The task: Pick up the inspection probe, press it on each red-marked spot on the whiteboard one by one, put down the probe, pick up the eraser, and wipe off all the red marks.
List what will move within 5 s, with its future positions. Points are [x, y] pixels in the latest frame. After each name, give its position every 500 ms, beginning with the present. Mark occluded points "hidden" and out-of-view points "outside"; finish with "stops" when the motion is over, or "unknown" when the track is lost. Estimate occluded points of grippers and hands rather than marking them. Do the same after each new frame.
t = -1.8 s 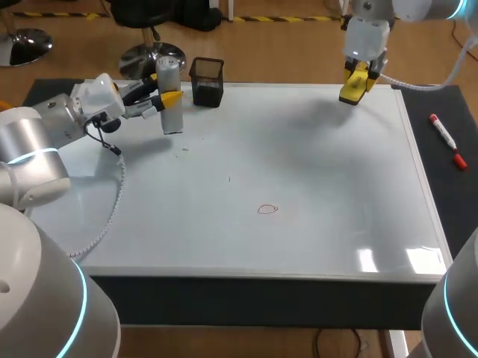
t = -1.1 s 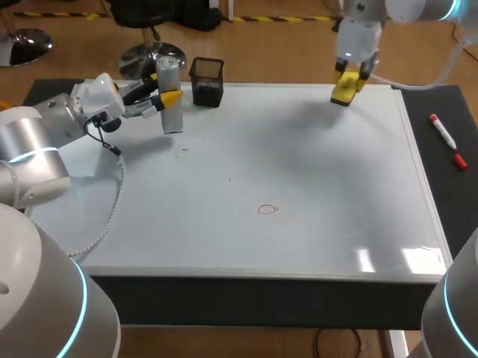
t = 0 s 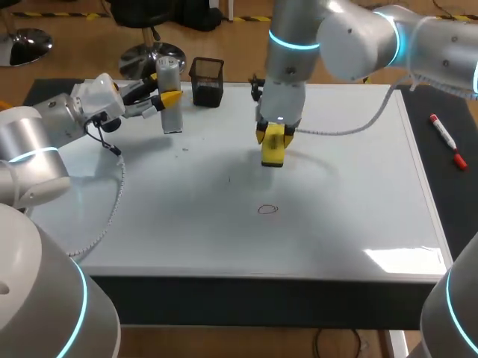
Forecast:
yellow whiteboard eraser: [273, 145] [266, 158] [267, 159] [263, 178] [260, 198] [260, 214] [271, 216] [291, 216] [283, 214] [262, 210] [251, 207]
robot's right gripper: [274, 142] [267, 154] [267, 155] [256, 180] [254, 202] [259, 209] [270, 212] [291, 213] [288, 204] [262, 194] [248, 202]

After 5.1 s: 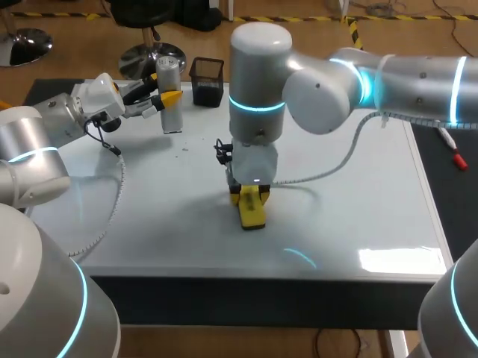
yellow whiteboard eraser: [251, 207] [268, 209] [287, 207] [302, 188] [322, 158] [337, 133] [338, 117] [334, 115] [328, 113] [309, 104] [291, 98]
robot's right gripper: [250, 202] [269, 205] [286, 207] [303, 181] [327, 158] [342, 128] [339, 113] [336, 111] [331, 111] [311, 100] [290, 94]

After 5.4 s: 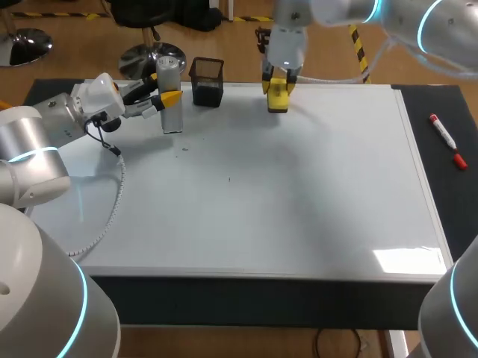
yellow whiteboard eraser: [278, 95] [270, 96] stops
robot's right gripper: [278, 91] [270, 93] [267, 93] [267, 93] [270, 91] [280, 82] [297, 68] [318, 52] [340, 40] [356, 35] [362, 30]

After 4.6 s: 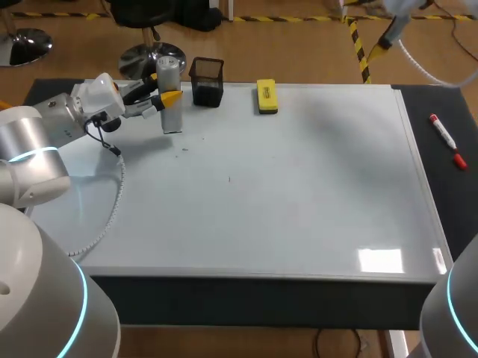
silver cylindrical inspection probe: [170, 95] [170, 95] [170, 95] [170, 95] [172, 86] [178, 52] [185, 31] [196, 26] [203, 28] [204, 34] [205, 42]
robot's left gripper: [171, 83] [171, 83] [171, 83] [171, 83] [171, 74] [181, 38] [184, 18] [199, 15] [203, 15] [208, 22] [207, 28]

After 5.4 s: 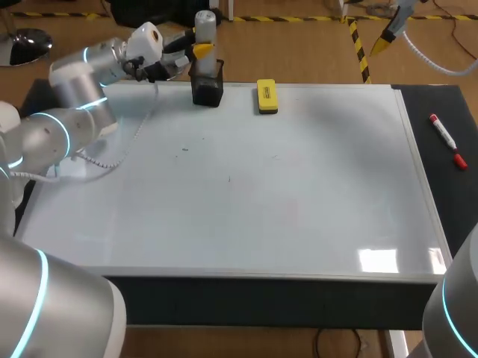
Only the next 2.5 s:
silver cylindrical inspection probe: [206, 48] [206, 53] [207, 60] [205, 65] stops
robot's left gripper: [208, 37] [208, 44] [209, 45] [208, 44] [200, 40] [186, 39]

